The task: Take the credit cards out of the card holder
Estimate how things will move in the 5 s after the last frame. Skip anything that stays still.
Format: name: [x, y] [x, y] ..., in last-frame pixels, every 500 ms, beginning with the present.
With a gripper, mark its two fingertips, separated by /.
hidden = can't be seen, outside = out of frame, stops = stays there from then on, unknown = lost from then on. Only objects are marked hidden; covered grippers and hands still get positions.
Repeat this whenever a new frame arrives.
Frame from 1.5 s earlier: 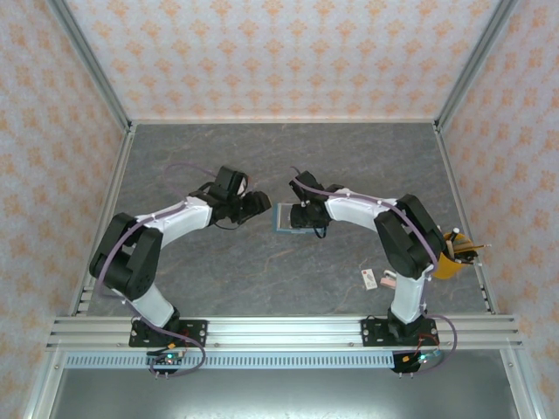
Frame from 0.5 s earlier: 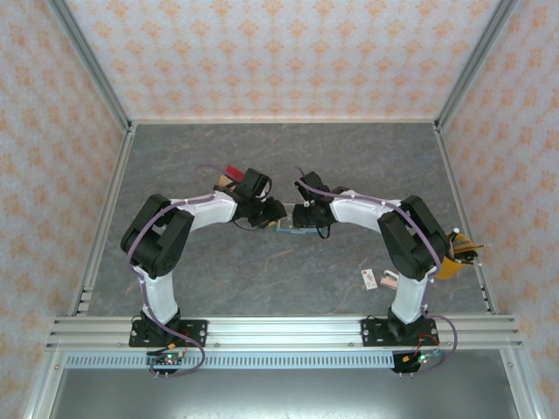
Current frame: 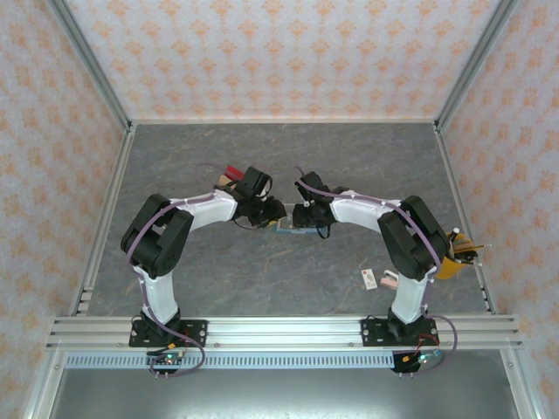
black credit card: [288, 217] [289, 217] [289, 217] [290, 217] [291, 217] [303, 215] stops
robot's left gripper: [278, 220]/[284, 216] [279, 222]/[286, 218] [281, 222]/[286, 220] [283, 219]/[284, 219] [281, 220]/[289, 217] [301, 214]/[313, 210] [283, 211]/[292, 207] [289, 212]/[296, 208] [293, 216]/[299, 213] [296, 214]/[301, 211] [293, 218]/[298, 216]
robot's right gripper: [299, 222]/[309, 221] [299, 222]/[309, 221] [299, 222]/[308, 222] [299, 222]/[309, 222] [306, 213]/[322, 214] [321, 208]/[341, 211] [312, 213]/[322, 214] [306, 216]/[312, 217] stops

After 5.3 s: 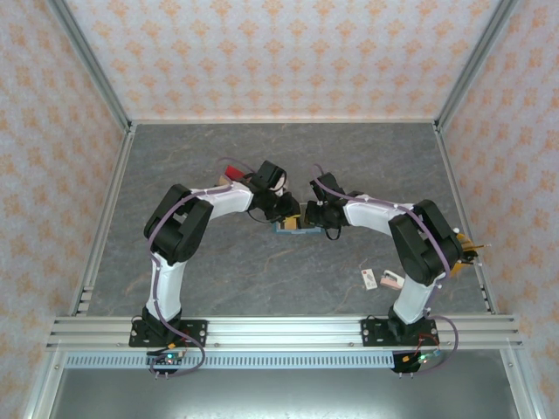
black credit card: [305, 216] [300, 216] [295, 216] [276, 205] [265, 190] [261, 184] [247, 185] [228, 190] [224, 189] [222, 192] [223, 195]
robot's left gripper: [296, 217]/[299, 215] [297, 216]/[299, 215] [290, 216]/[291, 216] [270, 203]/[270, 203] [257, 191]/[257, 190] [256, 184]/[256, 184] [242, 191]/[245, 187] [187, 216]/[211, 200] [171, 221]/[200, 205] [173, 221]/[202, 206] [178, 222]/[206, 207]
robot's right gripper: [310, 218]/[316, 220] [310, 218]/[316, 220] [310, 218]/[316, 219] [298, 203]/[310, 207] [270, 183]/[281, 196] [267, 184]/[272, 193] [263, 183]/[263, 183] [236, 190]/[236, 190] [231, 188]/[231, 188] [229, 190]/[230, 189] [233, 192]/[243, 187]

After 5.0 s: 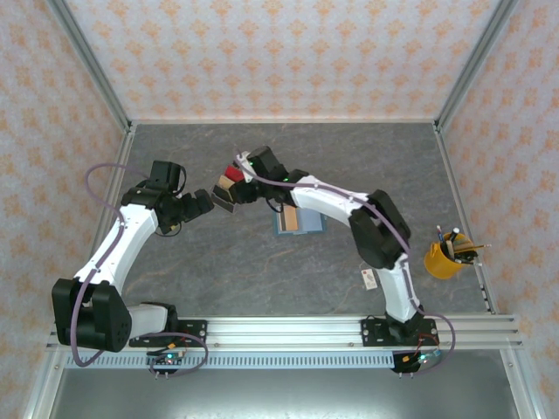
robot's left gripper: [178, 222]/[206, 207] [195, 218]/[221, 203] [228, 215]/[254, 202] [245, 218]/[270, 205] [252, 220]/[273, 209] [269, 215]/[279, 210] [277, 217]/[279, 216] stops
robot's right gripper: [233, 192]/[242, 187] [283, 193]/[302, 196] [288, 208]/[301, 212] [290, 218]/[299, 222] [283, 221]/[289, 223] [293, 215]/[299, 217] [295, 218]/[298, 220] [294, 219]/[298, 220] [297, 219]/[297, 219] [299, 217]/[301, 218] [294, 217]/[297, 218]

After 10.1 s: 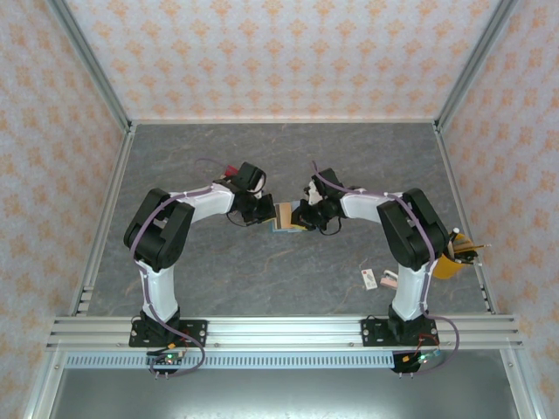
orange credit card with black stripe: [283, 216] [282, 215] [283, 215] [285, 216] [286, 217] [287, 217] [288, 217] [288, 216] [288, 211] [288, 201] [288, 191]
robot's left gripper: [273, 219]/[274, 218] [273, 218]/[273, 218] [274, 217]/[274, 217] [270, 223]/[275, 221] [269, 224]/[273, 222] [275, 214]/[277, 214] [278, 218]/[278, 218] [277, 219]/[278, 218] [273, 218]/[281, 215] [278, 199]/[290, 191] [286, 192]/[289, 188]
robot's right gripper: [291, 224]/[293, 225] [289, 224]/[291, 225] [291, 224]/[291, 224] [297, 222]/[297, 222] [301, 222]/[301, 222] [294, 217]/[302, 220] [291, 219]/[297, 221] [293, 220]/[294, 220] [309, 213]/[310, 213] [300, 198]/[300, 198] [298, 193]/[298, 193]

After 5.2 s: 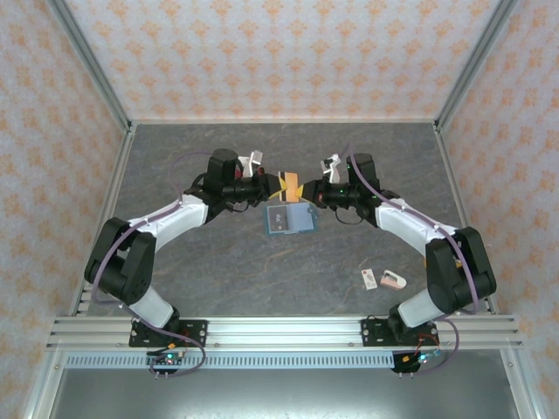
orange credit card with black stripe: [288, 187] [270, 187] [252, 187] [234, 188] [234, 188] [234, 189] [233, 189] [232, 187] hidden hidden [231, 187]
robot's left gripper: [286, 187]/[286, 187] [254, 194]/[254, 194] [229, 180]/[229, 180] [229, 183]/[229, 183] [228, 187]/[232, 183] [227, 181]/[235, 175] [201, 199]/[226, 180] [195, 207]/[222, 190] [224, 215]/[247, 204] [263, 222]/[272, 217] [269, 223]/[275, 220]
robot's right gripper: [298, 194]/[298, 194] [309, 196]/[330, 203] [319, 199]/[344, 205] [322, 202]/[348, 207] [322, 202]/[348, 208] [322, 204]/[346, 209] [288, 212]/[310, 211] [282, 219]/[300, 217] [287, 221]/[301, 219] stops

